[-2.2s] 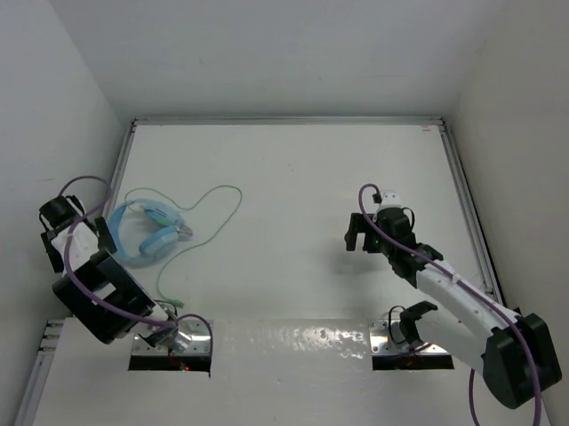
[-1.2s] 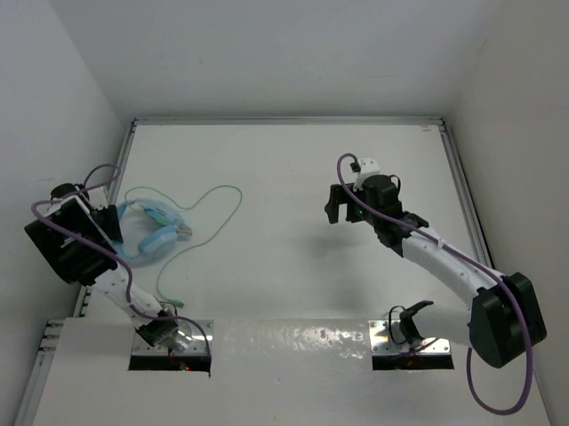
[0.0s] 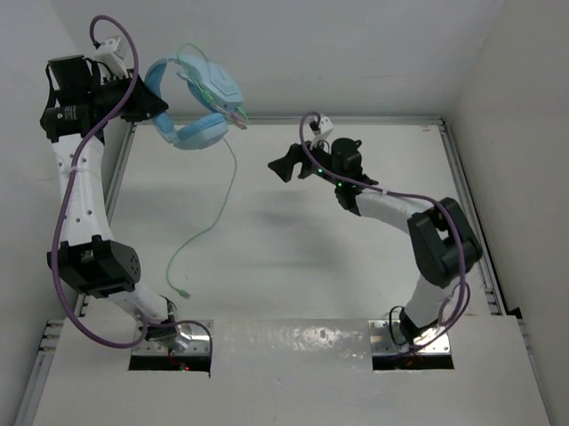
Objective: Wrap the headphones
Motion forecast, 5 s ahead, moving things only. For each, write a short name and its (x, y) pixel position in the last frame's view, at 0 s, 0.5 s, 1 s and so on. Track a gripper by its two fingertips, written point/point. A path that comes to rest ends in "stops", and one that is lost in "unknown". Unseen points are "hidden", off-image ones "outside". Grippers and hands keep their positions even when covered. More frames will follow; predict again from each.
light blue headphones with green cable: (197, 101) (201, 92) (202, 72) (200, 57) (191, 49) (200, 63) (219, 90) (233, 121) (247, 152) (259, 174) (262, 169)
robot's left gripper: (164, 105)/(165, 105) (173, 97)/(174, 97) (177, 82)/(179, 82) (171, 70)/(172, 70) (160, 68)/(161, 68) (159, 69)/(160, 68) (181, 95)/(183, 94) (207, 142)/(208, 143) (227, 153)/(229, 154) (234, 155)/(235, 155) (240, 148)/(241, 149)
robot's right gripper: (269, 163)/(288, 154) (225, 176)/(242, 171) (218, 174)/(228, 174) (207, 194)/(207, 194) (200, 217)/(200, 217) (186, 218)/(186, 218) (184, 205)/(184, 205) (252, 116)/(252, 116) (265, 116)/(265, 116) (314, 111)/(314, 111) (315, 117)/(315, 117)

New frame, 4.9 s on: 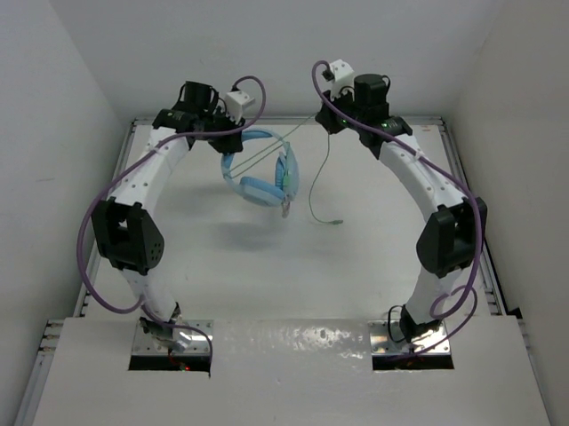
light blue headphones with green cable: (262, 170) (264, 159) (269, 139) (276, 113) (276, 107) (277, 103) (274, 96) (256, 71) (250, 59) (253, 83) (259, 133)
robot's left gripper: (238, 146)/(239, 147) (241, 128)/(242, 129) (243, 114)/(245, 114) (248, 91)/(249, 92) (247, 85)/(248, 85) (247, 80)/(248, 81) (242, 75)/(244, 76) (218, 72)/(220, 71) (216, 63)/(217, 63) (219, 65)/(220, 64) (224, 137)/(225, 137)
robot's right gripper: (320, 115)/(320, 115) (291, 151)/(295, 149) (288, 194)/(291, 194) (292, 199)/(294, 199) (299, 199)/(307, 197) (294, 189)/(313, 186) (280, 199)/(280, 199) (209, 230)/(209, 230) (201, 223)/(201, 223) (194, 222)/(194, 222) (191, 205)/(191, 205)

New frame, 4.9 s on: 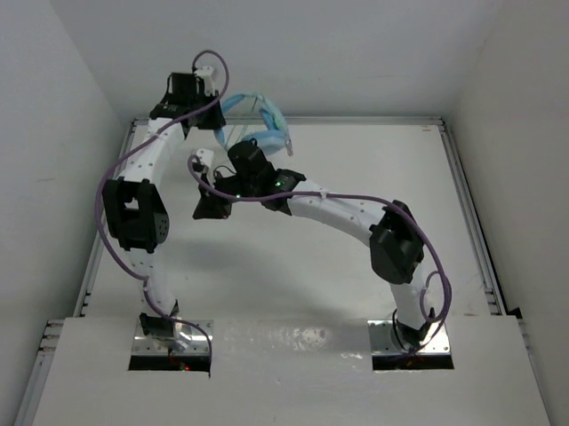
light blue headphones with green cable: (255, 126) (271, 158) (284, 142) (289, 128) (286, 133) (280, 132) (277, 145) (277, 154) (281, 161) (281, 156) (278, 148)
robot's left gripper: (223, 122)/(224, 122) (245, 148)/(247, 149) (260, 135)/(261, 136) (265, 122)/(267, 122) (263, 130)/(264, 130) (255, 115)/(256, 115) (251, 120)/(253, 120) (255, 129)/(256, 129) (263, 134)/(264, 135) (265, 138)/(266, 139) (257, 127)/(258, 128)
robot's right gripper: (193, 215)/(193, 215) (222, 139)/(222, 139) (211, 171)/(211, 171) (206, 159)/(206, 159) (196, 149)/(196, 149) (210, 156)/(210, 156) (226, 137)/(226, 137) (323, 114)/(323, 114) (324, 130)/(324, 130) (314, 148)/(320, 143) (316, 176)/(327, 168)

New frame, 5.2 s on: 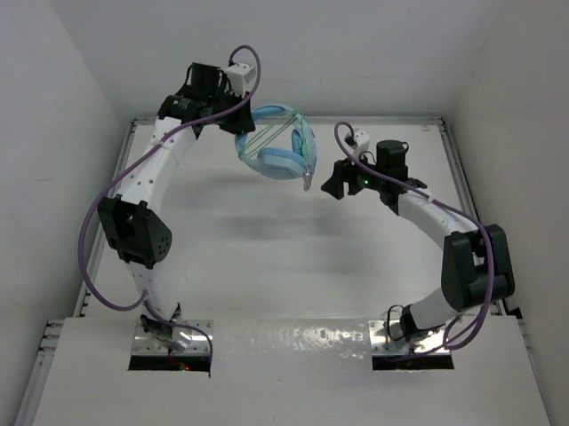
light blue headphones with green cable: (277, 145) (271, 146) (270, 149) (268, 151) (266, 150) (267, 150) (276, 138) (292, 134) (293, 139) stops
robot's left gripper: (251, 126)/(252, 127) (241, 130)/(243, 130) (240, 131)/(241, 132) (239, 134)/(241, 134) (238, 134)/(240, 135) (238, 132)/(248, 135) (204, 100)/(234, 102) (176, 130)/(205, 127) (177, 139)/(206, 137) (169, 139)/(198, 136) (164, 137)/(193, 133)
robot's right gripper: (323, 185)/(337, 177) (318, 132)/(337, 127) (280, 145)/(301, 138) (281, 145)/(302, 140) (281, 152)/(293, 149) (283, 152)/(295, 149) (295, 141)/(308, 140) (310, 142)/(322, 143) stops

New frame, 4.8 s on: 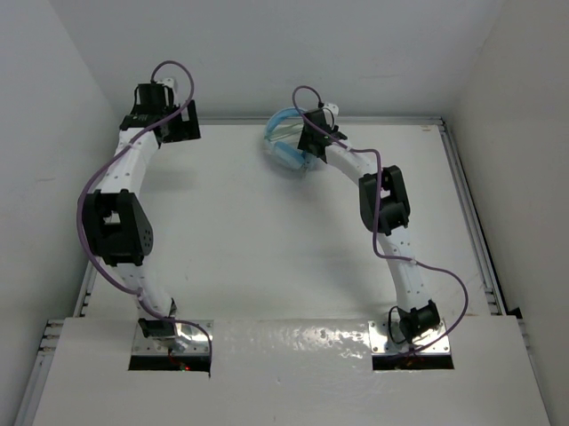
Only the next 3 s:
robot's left gripper: (165, 137)/(195, 133) (163, 137)/(193, 133) (165, 137)/(194, 133) (165, 135)/(194, 131) (117, 149)/(147, 139) (107, 186)/(138, 175) (108, 184)/(139, 173)
robot's right gripper: (308, 142)/(322, 146) (304, 139)/(324, 145) (300, 141)/(325, 147) (301, 121)/(327, 127) (388, 144)/(404, 155) (439, 192)/(458, 218) (454, 188)/(469, 218)

